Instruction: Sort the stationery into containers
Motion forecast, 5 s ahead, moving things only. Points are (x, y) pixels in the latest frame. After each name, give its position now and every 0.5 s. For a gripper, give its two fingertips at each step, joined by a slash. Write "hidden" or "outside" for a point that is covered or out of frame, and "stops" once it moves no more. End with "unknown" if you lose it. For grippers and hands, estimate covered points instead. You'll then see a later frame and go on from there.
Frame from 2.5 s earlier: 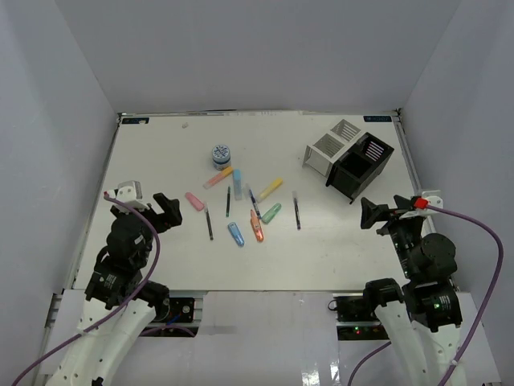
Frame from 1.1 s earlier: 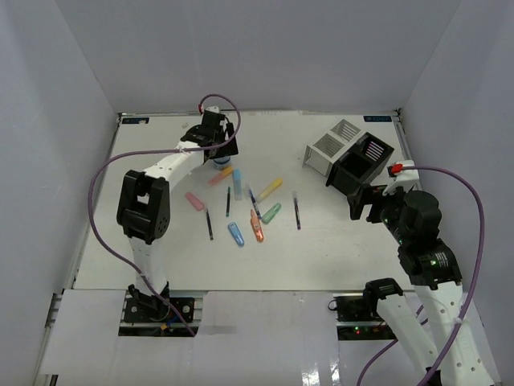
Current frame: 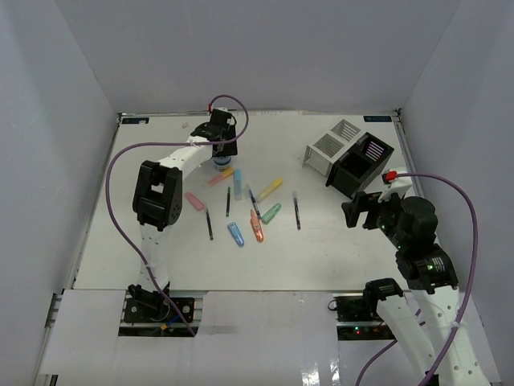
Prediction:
round blue-and-white jar: (222, 158) (277, 181) (278, 225) (278, 234) (280, 233) (282, 231) (282, 231) (282, 231) (282, 231) (282, 231) hidden
robot's left gripper: (213, 153)/(231, 152) (265, 157)/(284, 163) (275, 217)/(293, 225) (274, 220)/(292, 228) (276, 219)/(294, 227) (279, 206)/(303, 216) (207, 170)/(235, 169) (159, 193)/(187, 187) stops
robot's right gripper: (343, 203)/(369, 199) (344, 204)/(371, 199) (345, 204)/(372, 200) (344, 206)/(371, 201) (343, 206)/(369, 202) (337, 210)/(362, 204) (317, 218)/(339, 211) (285, 228)/(306, 216) (272, 232)/(293, 218) (274, 234)/(292, 222) (281, 212)/(299, 201)

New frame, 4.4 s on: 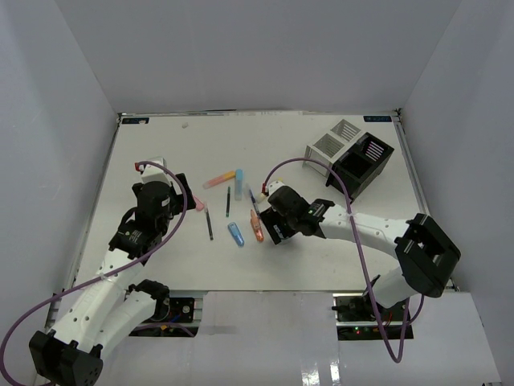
round blue-and-white jar: (282, 231) hidden (369, 130) (372, 138) (374, 146) (372, 151) (370, 154) hidden (370, 154) stops
robot's left gripper: (161, 196)/(189, 190) (162, 196)/(189, 190) (164, 196)/(192, 191) (164, 195)/(192, 190) (166, 195)/(194, 190) (167, 195)/(194, 191) (167, 196)/(195, 191) (169, 197)/(196, 193) (172, 203)/(199, 199) stops
robot's right gripper: (273, 235)/(292, 222) (281, 216)/(299, 206) (351, 131)/(374, 132) (367, 132)/(388, 133) (369, 139)/(390, 141) (364, 148)/(386, 150) (365, 140)/(392, 142) (316, 181)/(343, 176) (300, 213)/(324, 207) (289, 204)/(309, 199) (290, 203)/(302, 200)

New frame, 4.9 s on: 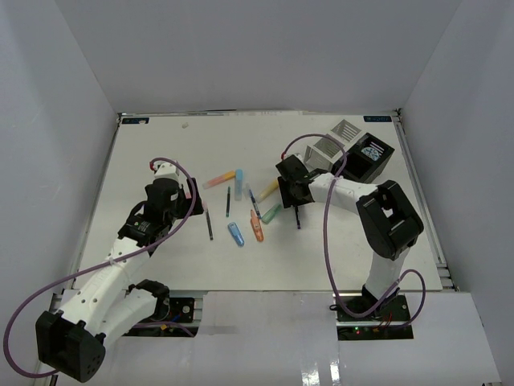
purple pen: (296, 211) (299, 209) (305, 191) hidden hidden hidden hidden hidden (343, 131) stops
robot's left gripper: (172, 203)/(199, 199) (173, 202)/(199, 199) (173, 202)/(199, 199) (173, 202)/(199, 199) (172, 202)/(199, 198) (173, 202)/(200, 199) (174, 202)/(200, 199) (172, 200)/(199, 197) (175, 205)/(201, 201) (190, 232)/(213, 226) (203, 234)/(216, 232)
robot's right gripper: (289, 203)/(303, 200) (294, 200)/(300, 199) (301, 195)/(303, 195) (333, 121)/(335, 121) (351, 99)/(354, 99) (348, 98)/(350, 98) (339, 117)/(355, 116) (341, 110)/(370, 108) (298, 179)/(324, 172) (305, 212)/(330, 205) (311, 216)/(336, 209)

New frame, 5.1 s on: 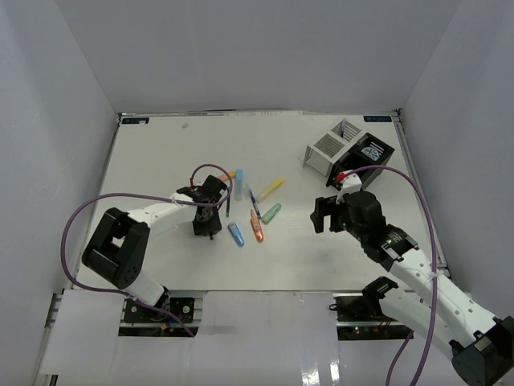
black pen: (209, 222) (215, 212) (243, 189) (258, 186) (263, 188) (286, 164) (316, 131) (344, 102) (346, 114) (343, 126) (341, 129)
robot's left gripper: (205, 234)/(215, 232) (211, 228)/(213, 228) (240, 201)/(241, 201) (251, 205)/(252, 207) (255, 206)/(256, 208) (256, 206)/(258, 208) (232, 189)/(254, 203) (196, 196)/(223, 200) (188, 195)/(215, 196) (188, 195)/(215, 196) (193, 197)/(219, 196)
robot's right gripper: (311, 215)/(336, 209) (312, 215)/(337, 208) (288, 209)/(307, 198) (268, 181)/(283, 169) (261, 178)/(269, 171) (263, 175)/(264, 174) (289, 149)/(292, 149) (347, 86)/(350, 86) (351, 92)/(354, 92) (343, 105)/(355, 105) (344, 116)/(371, 117)

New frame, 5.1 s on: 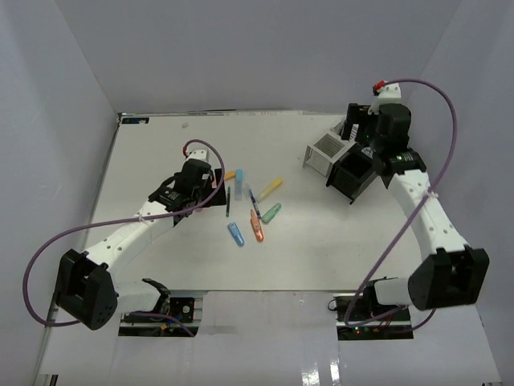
blue pen: (254, 202) (254, 202) (254, 202) (255, 202) (258, 196) (272, 176) (278, 180) (276, 182) (277, 181) (305, 148) (351, 102)
robot's left gripper: (196, 197)/(222, 196) (238, 203)/(260, 200) (247, 210)/(259, 209) (252, 205)/(257, 204) (256, 200)/(258, 200) (268, 181)/(270, 182) (273, 188)/(274, 189) (272, 188)/(274, 190) (271, 188)/(272, 190) (242, 175)/(266, 189) (202, 178)/(228, 181)
robot's right gripper: (346, 123)/(374, 123) (341, 183)/(367, 183) (333, 189)/(357, 187) (332, 190)/(356, 187) (331, 190)/(356, 188) (316, 186)/(337, 180) (292, 167)/(308, 159) (273, 171)/(285, 164) (276, 168)/(278, 167) (304, 138)/(308, 137) (357, 86)/(362, 87)

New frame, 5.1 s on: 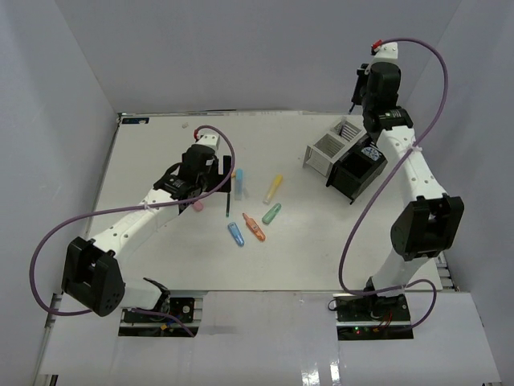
blue pen: (357, 96) (347, 119) (345, 128) stops
green pen: (228, 199) (228, 199) (228, 199) (228, 199) (228, 199) (226, 199) (224, 198) (207, 185) (195, 177) (192, 175) (191, 175)
robot's left gripper: (201, 178)/(228, 181) (202, 179)/(228, 181) (201, 179)/(227, 181) (207, 189)/(231, 191) (217, 206)/(231, 207) (224, 204)/(229, 204) (224, 203)/(226, 203) (208, 184)/(210, 184) (193, 186)/(194, 186) stops
robot's right gripper: (358, 86)/(363, 86) (349, 109)/(353, 109) (339, 108)/(366, 109) (346, 148)/(374, 148) (339, 184)/(364, 183) (337, 186)/(362, 185) (331, 189)/(355, 187) (280, 182)/(303, 171) (245, 176)/(259, 168) (243, 189)/(250, 185) (241, 191)/(247, 187)

